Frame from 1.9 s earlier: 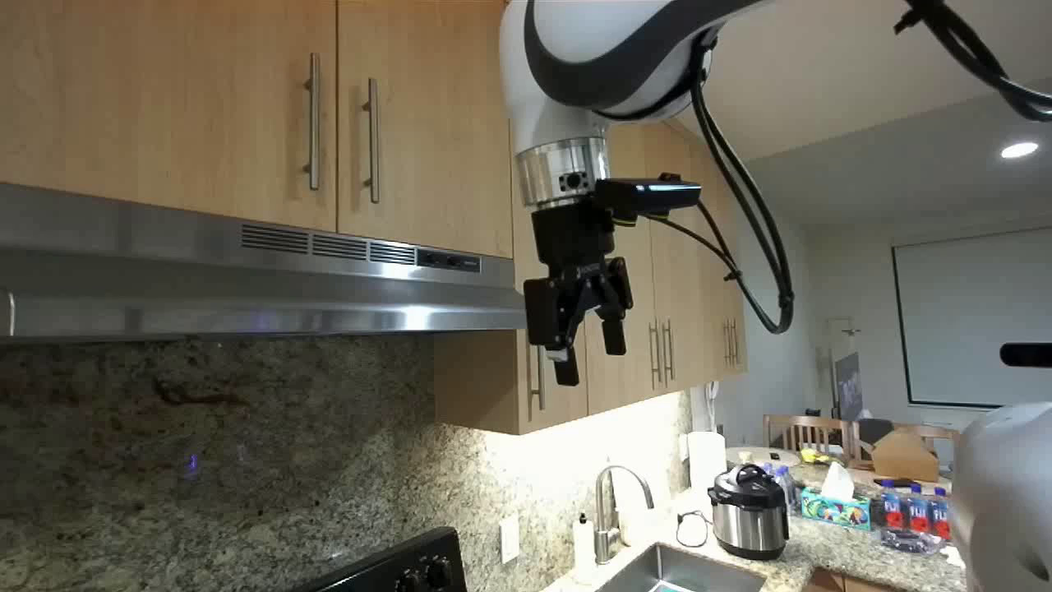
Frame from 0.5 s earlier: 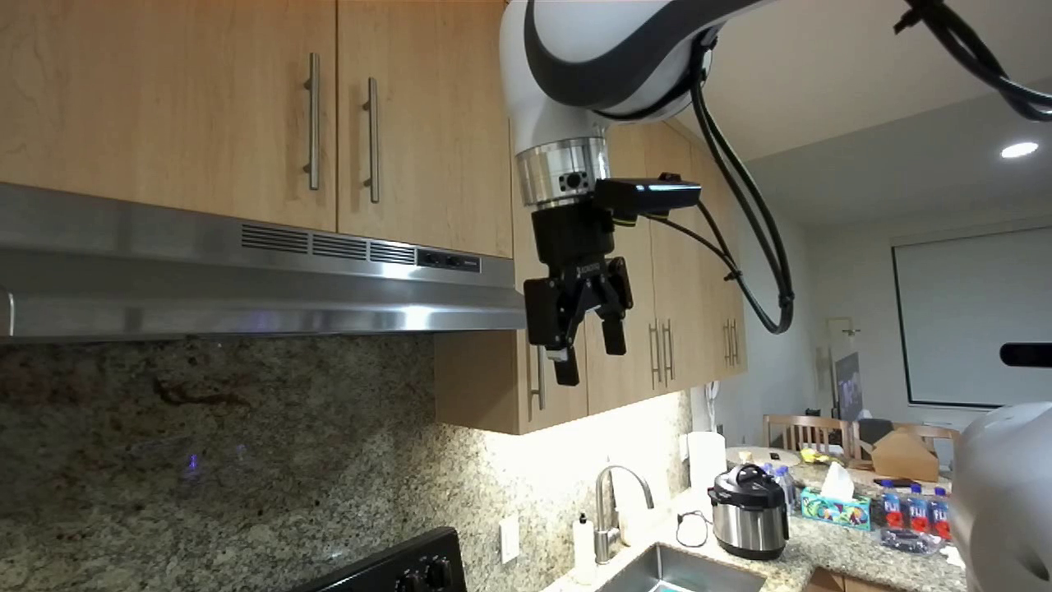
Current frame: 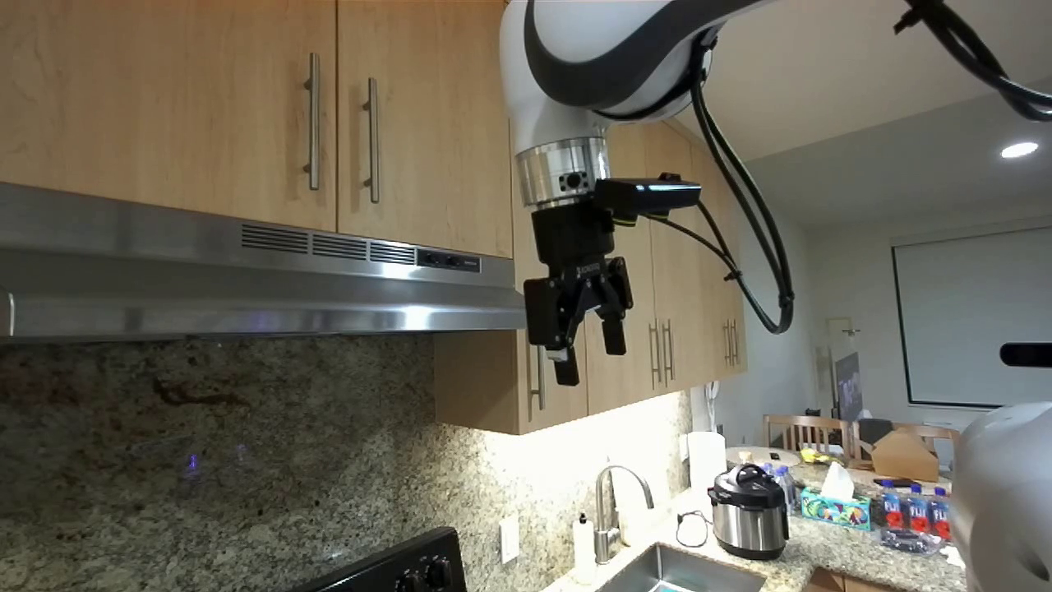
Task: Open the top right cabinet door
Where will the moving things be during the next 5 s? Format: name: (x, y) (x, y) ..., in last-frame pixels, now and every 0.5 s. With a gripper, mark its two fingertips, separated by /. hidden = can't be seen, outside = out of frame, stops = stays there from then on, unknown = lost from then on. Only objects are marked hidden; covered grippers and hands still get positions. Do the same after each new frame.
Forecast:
gripper: (616, 353)/(571, 381) (616, 353)/(571, 381) (605, 344)/(559, 371) (583, 304)/(535, 325) (548, 243)/(495, 262) (537, 233)/(480, 249) (485, 196)/(417, 205) (460, 163)/(388, 165) (456, 147)/(384, 148) (434, 130)/(363, 125) (409, 146)/(339, 137)

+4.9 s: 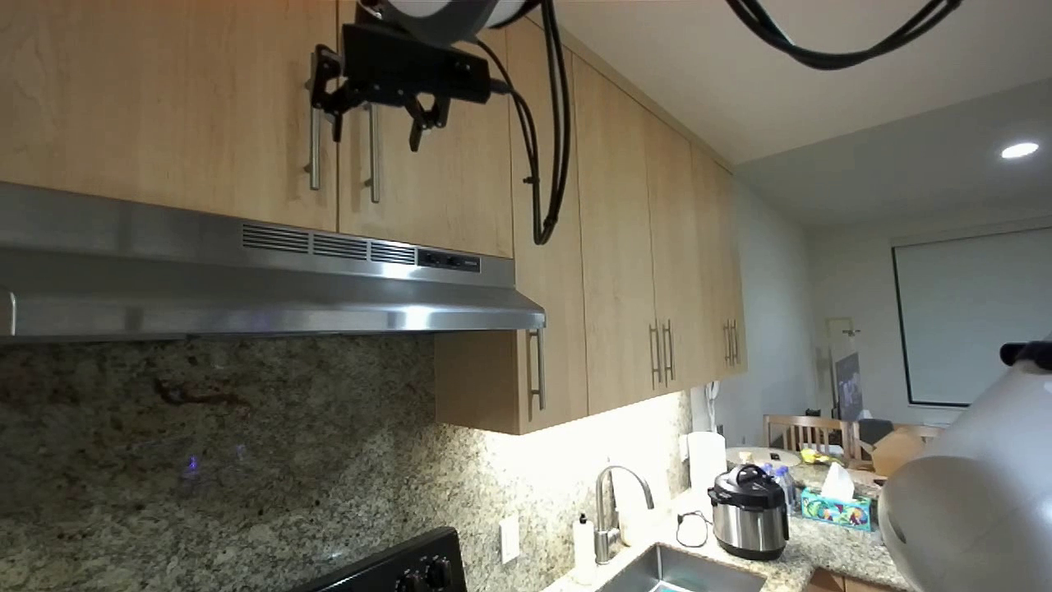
gripper: (411, 144)/(341, 135) (407, 164)/(341, 161) (407, 155)/(342, 152) (411, 147)/(352, 145) (398, 155)/(341, 157) (397, 142)/(340, 145) (400, 129)/(344, 131) (425, 134)/(371, 134) (428, 150)/(374, 150) (430, 171)/(379, 171) (431, 170)/(379, 168)

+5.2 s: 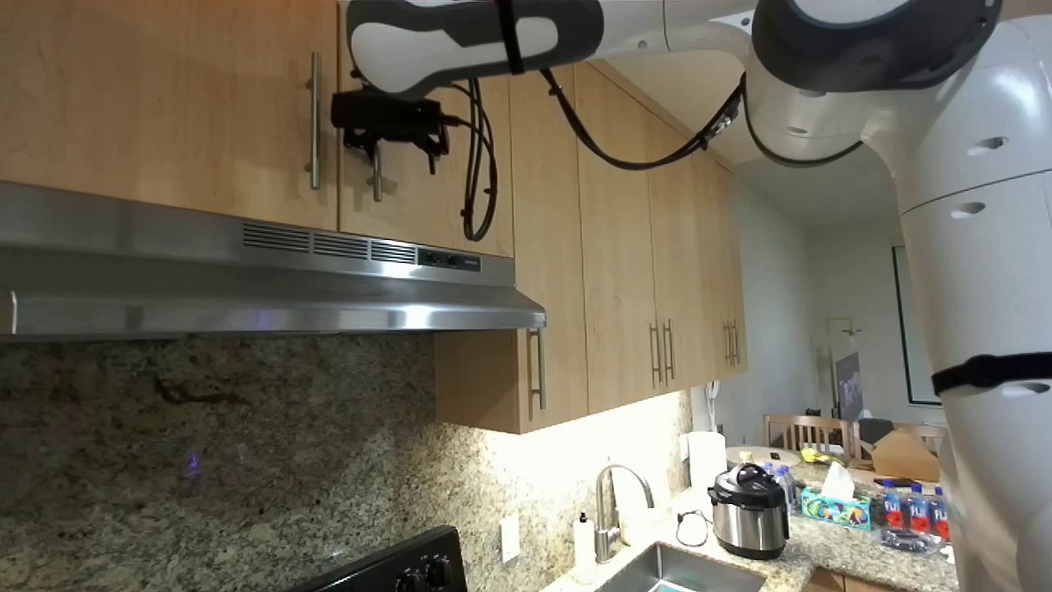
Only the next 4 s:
wooden cabinet door with metal handle: (426, 115) (429, 115) (435, 114) (441, 114) (447, 112) (457, 111) (472, 110) (500, 109) (526, 109)
gripper: (432, 169)/(380, 166) (436, 164)/(384, 156) (448, 131)/(395, 118) (465, 128)/(412, 115) (471, 126)/(418, 112) (487, 122)/(433, 107) (516, 116)/(462, 99) (564, 110)/(511, 91) (619, 113)/(573, 91)

